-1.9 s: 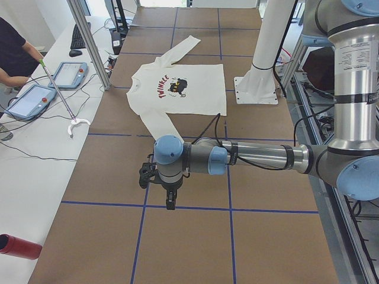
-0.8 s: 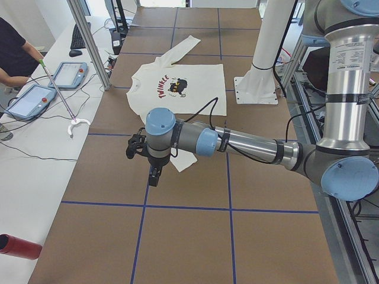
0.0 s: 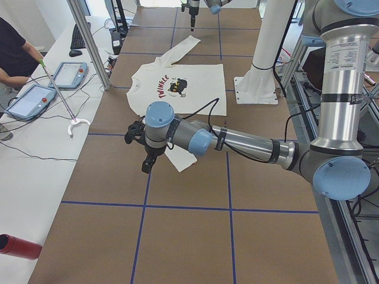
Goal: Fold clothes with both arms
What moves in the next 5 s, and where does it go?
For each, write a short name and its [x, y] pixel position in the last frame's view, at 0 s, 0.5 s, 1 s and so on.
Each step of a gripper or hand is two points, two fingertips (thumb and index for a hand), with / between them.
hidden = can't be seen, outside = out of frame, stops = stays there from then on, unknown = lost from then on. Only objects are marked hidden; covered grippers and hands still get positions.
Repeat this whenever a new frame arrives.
robot's left gripper: [148, 170]/[158, 153] [149, 171]/[159, 153] [149, 171]/[159, 154] [149, 171]/[159, 153] [149, 172]/[159, 154] [149, 172]/[159, 155] [149, 172]/[159, 154] [150, 169]/[160, 151] [151, 169]/[161, 152] [151, 174]/[160, 156] [150, 179]/[159, 161]
robot's right gripper: [192, 32]/[192, 27] [194, 38]/[194, 33] [196, 41]/[195, 36] [196, 42]/[195, 37] [196, 42]/[195, 39] [195, 41]/[195, 41] [193, 40]/[193, 39] [182, 42]/[182, 42] [164, 47]/[164, 47] [145, 56]/[145, 56] [151, 81]/[151, 81]

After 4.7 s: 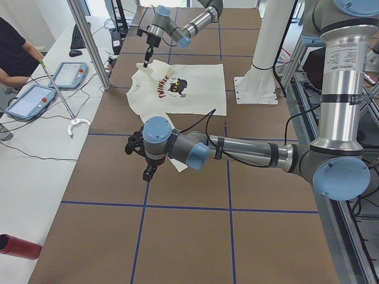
robot's left gripper: [150, 177]/[160, 159] [150, 179]/[160, 161] [150, 179]/[159, 161] [149, 180]/[158, 162] [154, 178]/[158, 160] [172, 171]/[170, 154] [188, 164]/[182, 150] [194, 167]/[188, 153] [193, 168]/[188, 154] [193, 169]/[188, 156] [192, 170]/[188, 157]
robot's right gripper: [145, 66]/[145, 66] [152, 83]/[152, 83] [149, 91]/[149, 90] [149, 92]/[150, 89] [154, 81]/[156, 77] [159, 59]/[162, 54] [169, 40]/[168, 33] [174, 30]/[173, 24] stops

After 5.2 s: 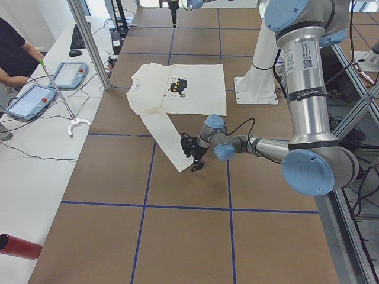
cream long-sleeve shirt: [175, 99] [175, 99] [175, 99] [175, 99] [175, 99] [175, 97] [175, 96] [175, 93] [176, 90] [176, 88] [177, 87]
robot's left gripper: [192, 171]/[188, 158] [191, 171]/[187, 159] [190, 170]/[187, 161] [189, 168]/[186, 160] [186, 164]/[186, 162] [181, 157]/[181, 156] [166, 133]/[166, 132] [152, 99]/[152, 99] [143, 61]/[143, 60] [147, 45]/[146, 45] [153, 42]/[153, 42]
robot's right gripper: [175, 29]/[174, 24] [175, 29]/[174, 24] [175, 29]/[174, 24] [175, 29]/[174, 24] [175, 29]/[174, 24] [177, 28]/[176, 23] [183, 23]/[183, 18] [187, 21]/[186, 16] stops

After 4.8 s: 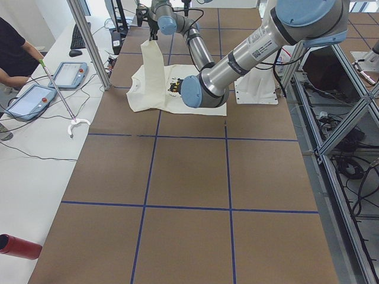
hand on the right: [39, 60]/[43, 59] [39, 60]/[43, 59] [39, 60]/[43, 59] [39, 60]/[43, 59] [39, 60]/[43, 59] [39, 60]/[43, 59] [41, 59]/[44, 57] [43, 56]/[47, 54] [46, 53]/[50, 51] stops
robot's left gripper: [151, 41]/[151, 41] [156, 49]/[156, 48] [167, 50]/[167, 49] [168, 56]/[166, 45] [171, 66]/[170, 55] [180, 79]/[183, 67] [184, 80]/[187, 69] stops
robot's right gripper: [187, 22]/[187, 16] [187, 22]/[187, 16] [186, 22]/[186, 16] [184, 22]/[185, 16] [186, 33]/[187, 28] [201, 53]/[204, 47] [217, 64]/[219, 58] [219, 68]/[221, 62] [220, 69]/[221, 65] [222, 68]/[222, 67] [222, 66]/[222, 66]

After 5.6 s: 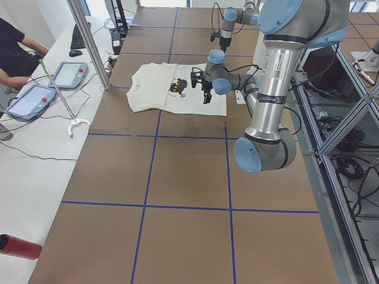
cream long-sleeve shirt: [178, 89] [178, 88] [178, 88] [178, 88] [178, 88] [178, 88] [178, 88] [178, 88] [182, 87] [186, 87] [187, 87]
robot's left gripper: [204, 103]/[202, 91] [223, 113]/[219, 102] [226, 116]/[222, 106] [225, 119]/[221, 110] [225, 120]/[221, 111] [224, 119]/[221, 113] [223, 115]/[222, 112] [222, 114]/[222, 113] [224, 109]/[224, 108] [235, 96]/[235, 95] [241, 90]/[241, 89]
robot's right gripper: [221, 64]/[221, 64] [220, 63]/[220, 63] [220, 63]/[220, 63] [219, 62]/[219, 62] [219, 62]/[219, 62] [218, 62]/[218, 62] [218, 62]/[218, 62] [218, 62]/[218, 62] [219, 60]/[219, 60] [230, 52]/[230, 52] [237, 48]/[237, 48]

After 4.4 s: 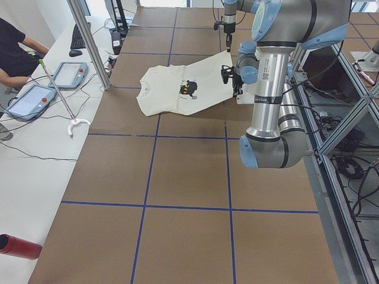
cream long-sleeve shirt: [186, 86] [187, 87] [187, 88] [186, 88] [181, 89] [178, 89] [176, 89] stops
robot's left gripper: [233, 99]/[233, 98] [241, 91]/[241, 90] [231, 86]/[231, 86] [213, 91]/[213, 90] [191, 93]/[191, 92] [165, 103]/[165, 102] [159, 104]/[159, 104] [158, 100]/[157, 100] [159, 104]/[157, 96] [162, 98]/[160, 86] [166, 92]/[164, 80]
robot's right gripper: [227, 54]/[227, 54] [237, 48]/[237, 48] [227, 49]/[227, 49] [208, 47]/[209, 47] [192, 50]/[192, 50] [176, 50]/[177, 50] [169, 54]/[169, 53] [169, 56]/[169, 56] [168, 57]/[170, 55] [179, 61]/[183, 57] [191, 66]/[194, 60]

